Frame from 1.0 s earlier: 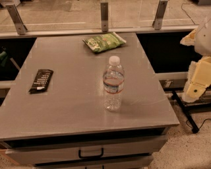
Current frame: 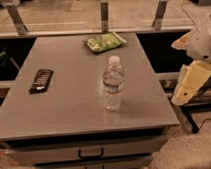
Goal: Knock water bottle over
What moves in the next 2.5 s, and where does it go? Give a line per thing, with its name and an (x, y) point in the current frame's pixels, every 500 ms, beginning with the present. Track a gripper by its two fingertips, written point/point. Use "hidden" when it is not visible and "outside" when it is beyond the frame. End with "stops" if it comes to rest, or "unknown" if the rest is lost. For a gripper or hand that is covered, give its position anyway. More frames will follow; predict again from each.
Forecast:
clear plastic water bottle: (114, 84) (114, 84) (114, 84) (111, 83) (97, 87) (76, 93)
robot gripper: (175, 102)/(172, 46) (148, 109)/(147, 54) (127, 111)/(127, 59) (112, 102)/(112, 53) (100, 95)/(101, 46) (90, 88)/(92, 39)

